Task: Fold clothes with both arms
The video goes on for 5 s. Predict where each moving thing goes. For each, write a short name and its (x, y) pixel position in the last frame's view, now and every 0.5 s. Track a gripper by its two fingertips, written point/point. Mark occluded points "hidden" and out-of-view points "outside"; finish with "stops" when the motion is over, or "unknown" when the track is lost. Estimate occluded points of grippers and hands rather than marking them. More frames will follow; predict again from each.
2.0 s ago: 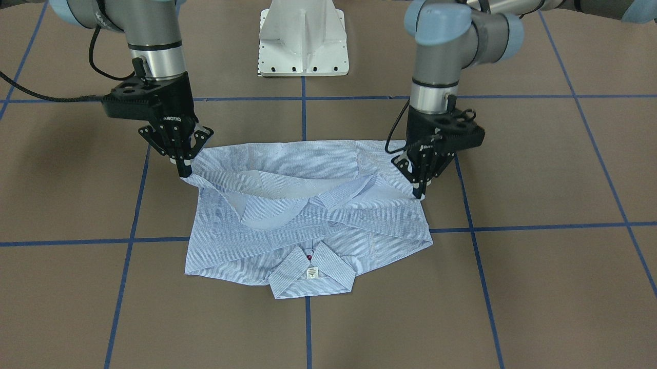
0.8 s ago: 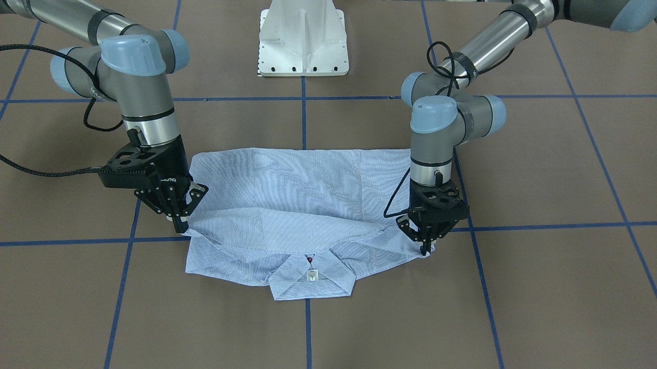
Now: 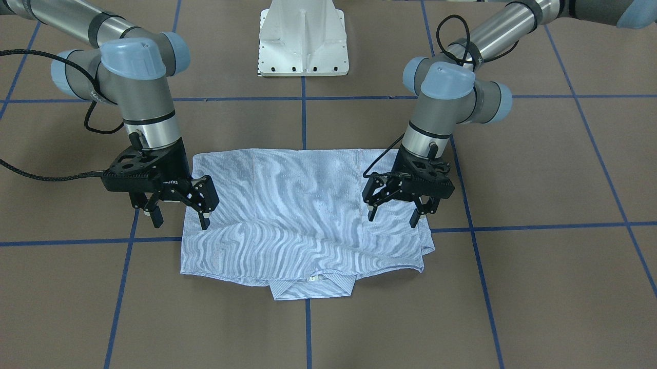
light blue striped shirt: (306, 217) (306, 217) (306, 217) (306, 217) (306, 217) (323, 224) (348, 235) (356, 244) (358, 253) stops
robot's left gripper: (411, 228)/(372, 222) (420, 177)/(386, 170) (414, 159)/(383, 154) (418, 160)/(390, 156) (400, 156)/(393, 155) (409, 158)/(408, 158) (465, 218)/(464, 218) (467, 309)/(467, 309) (475, 337)/(464, 336) (500, 317)/(456, 311) (484, 305)/(441, 301)
robot's right gripper: (205, 228)/(162, 226) (211, 224)/(168, 223) (213, 223)/(170, 222) (214, 222)/(172, 221) (215, 221)/(172, 221) (216, 221)/(174, 220) (217, 220)/(175, 220) (221, 218)/(179, 218) (239, 213)/(198, 212) (285, 200)/(252, 194) (284, 190)/(258, 181)

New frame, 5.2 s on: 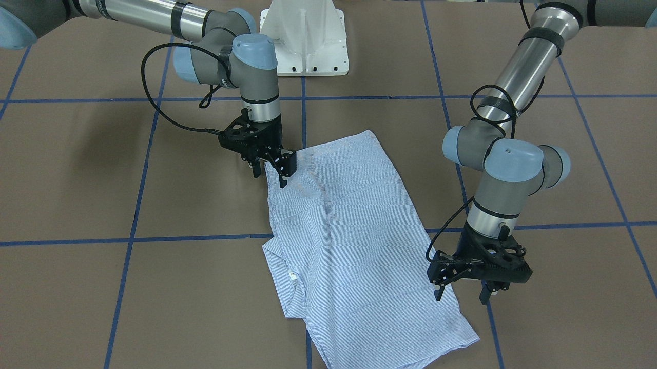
robot's right gripper: (283, 186)/(259, 177) (283, 181)/(260, 171) (287, 176)/(267, 167) (285, 175)/(269, 168) (283, 170)/(264, 163) (281, 169)/(263, 162) (281, 170)/(263, 164) (281, 173)/(263, 167) (283, 175)/(266, 168) (286, 173)/(276, 169) (283, 170)/(282, 170)

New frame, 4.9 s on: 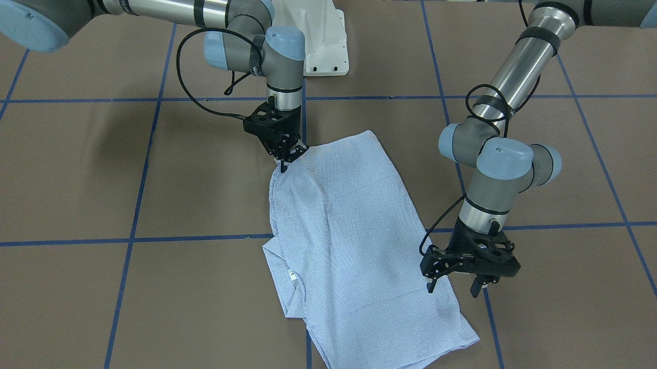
light blue striped shirt: (358, 256) (349, 249) (340, 243) (334, 238) (334, 238) (332, 236) (331, 233) (329, 230) (324, 194) (318, 157) (327, 179)
robot's left gripper: (471, 296)/(430, 291) (463, 281)/(422, 274) (425, 174)/(394, 163) (392, 119)/(369, 116) (352, 110)/(337, 113) (343, 113)/(328, 117) (341, 116)/(330, 120) (334, 106)/(333, 106) (338, 57)/(337, 57) (353, 56)/(352, 56) (374, 126)/(373, 126)
robot's right gripper: (283, 171)/(282, 171) (270, 156)/(269, 156) (263, 138)/(262, 138) (262, 138)/(261, 138) (261, 139)/(261, 138) (261, 139)/(260, 139) (261, 139)/(260, 139) (252, 136)/(251, 136) (253, 91)/(252, 91) (254, 76)/(253, 76) (269, 120)/(268, 120)

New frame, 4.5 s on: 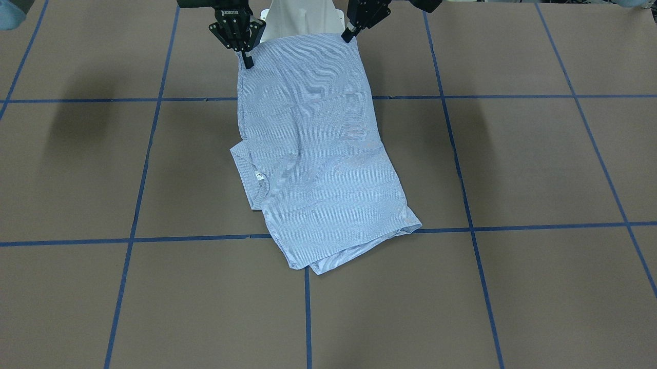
light blue striped shirt: (318, 157) (327, 178) (335, 200) (337, 206) stops
robot's left gripper: (352, 55)/(352, 55) (373, 125)/(373, 125) (404, 175)/(403, 175) (411, 211)/(410, 211) (411, 228)/(411, 228) (418, 231)/(410, 232) (452, 220)/(413, 218) (558, 193)/(512, 182) outside/(655, 145) outside outside
robot's right gripper: (254, 75)/(253, 75) (269, 119)/(268, 119) (288, 174)/(287, 174) (312, 227)/(311, 227) (307, 240)/(306, 240) (318, 244)/(299, 239) (326, 236)/(283, 229) (194, 201)/(143, 202) outside outside outside

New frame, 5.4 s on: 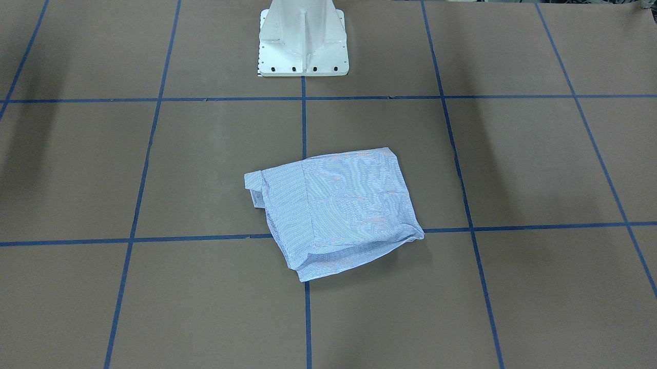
robot's left gripper: outside outside outside/(639, 94) outside/(641, 95) outside/(643, 98) stops

